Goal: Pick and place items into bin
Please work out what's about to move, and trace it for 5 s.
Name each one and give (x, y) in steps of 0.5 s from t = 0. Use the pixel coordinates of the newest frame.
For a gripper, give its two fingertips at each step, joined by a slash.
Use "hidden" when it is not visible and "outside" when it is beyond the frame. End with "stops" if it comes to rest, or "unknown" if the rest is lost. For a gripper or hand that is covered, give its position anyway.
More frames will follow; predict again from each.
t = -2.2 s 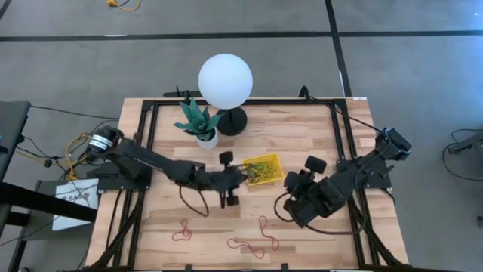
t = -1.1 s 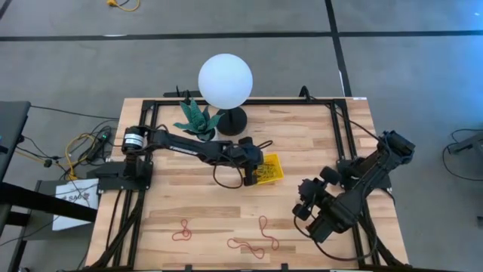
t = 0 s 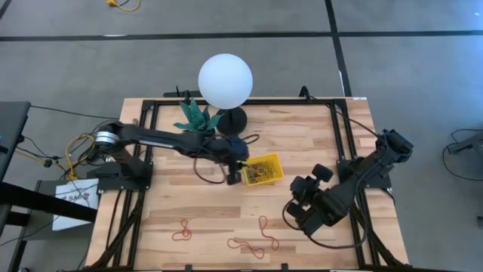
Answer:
red rubber band: (183, 232) (183, 232) (183, 232) (183, 232) (183, 232) hidden hidden hidden (260, 171) stops
robot's left gripper: (246, 162)/(246, 166) (209, 169)/(210, 174) (186, 220)/(186, 224) (183, 222)/(182, 226) (185, 228)/(184, 232) (186, 226)/(185, 229) (211, 209)/(211, 209) (252, 174)/(252, 174) (260, 163)/(260, 163) (259, 162)/(260, 165) (257, 161)/(257, 166)
robot's right gripper: (295, 185)/(298, 181) (277, 198)/(279, 193) (270, 212)/(272, 206) (270, 210)/(271, 204) (270, 208)/(271, 202) (270, 208)/(271, 202) (271, 207)/(272, 201) (284, 189)/(287, 184) (286, 193)/(288, 188) (284, 189)/(287, 184) (284, 190)/(287, 185)

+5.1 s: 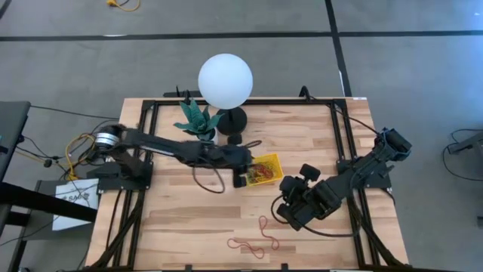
red rubber band: (268, 233) (268, 233) (268, 233) (268, 233) (268, 233) (271, 194) hidden hidden (264, 170) stops
robot's left gripper: (254, 159)/(255, 165) (218, 171)/(218, 177) (213, 184)/(214, 190) (213, 185)/(214, 190) (213, 184)/(214, 190) (213, 184)/(214, 190) (213, 184)/(214, 190) (212, 184)/(213, 190) (212, 184)/(213, 190) (212, 184)/(213, 190) (207, 181)/(209, 186)
robot's right gripper: (283, 189)/(286, 184) (272, 207)/(273, 201) (265, 221)/(266, 216) (265, 217)/(266, 212) (265, 217)/(265, 217) (272, 183)/(272, 183) (269, 158)/(269, 158) (270, 171)/(270, 169) (267, 177)/(268, 173) (252, 247)/(250, 241) (250, 251)/(249, 246)

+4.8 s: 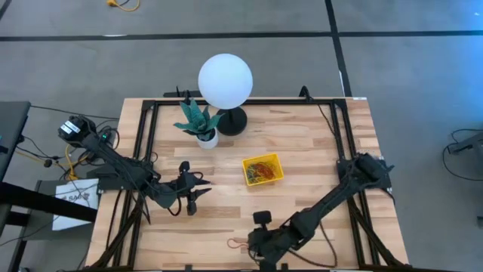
red rubber band: (247, 248) (247, 248) (246, 247) (246, 245) (250, 225) (257, 196) hidden hidden hidden hidden (260, 168)
robot's left gripper: (211, 183)/(212, 188) (205, 181)/(206, 185) (205, 180)/(207, 184) (206, 180)/(207, 185) (206, 180)/(207, 185) (206, 180)/(207, 185) (206, 180)/(207, 185) (206, 180)/(207, 185) (206, 182)/(207, 187) (206, 198)/(205, 203) (176, 186)/(172, 192)
robot's right gripper: (249, 249)/(249, 243) (249, 246)/(249, 241) (246, 248)/(246, 243) (246, 243)/(246, 240) (244, 225)/(244, 225) (260, 172)/(260, 172) (260, 161)/(260, 161) (261, 167)/(262, 165) (255, 171)/(257, 165) (254, 176)/(256, 169) (280, 165)/(282, 157)

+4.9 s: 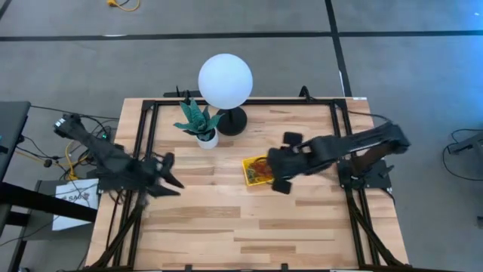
robot's left gripper: (186, 189)/(183, 195) (170, 174)/(167, 180) (176, 172)/(174, 177) (177, 164)/(174, 170) (177, 162)/(175, 168) (177, 162)/(175, 167) (183, 164)/(180, 169) (190, 164)/(189, 168) stops
robot's right gripper: (273, 167)/(275, 160) (301, 166)/(301, 158) (310, 166)/(308, 158) (319, 167)/(316, 160) (312, 166)/(310, 159) (307, 161)/(305, 154) (304, 156)/(303, 151) stops

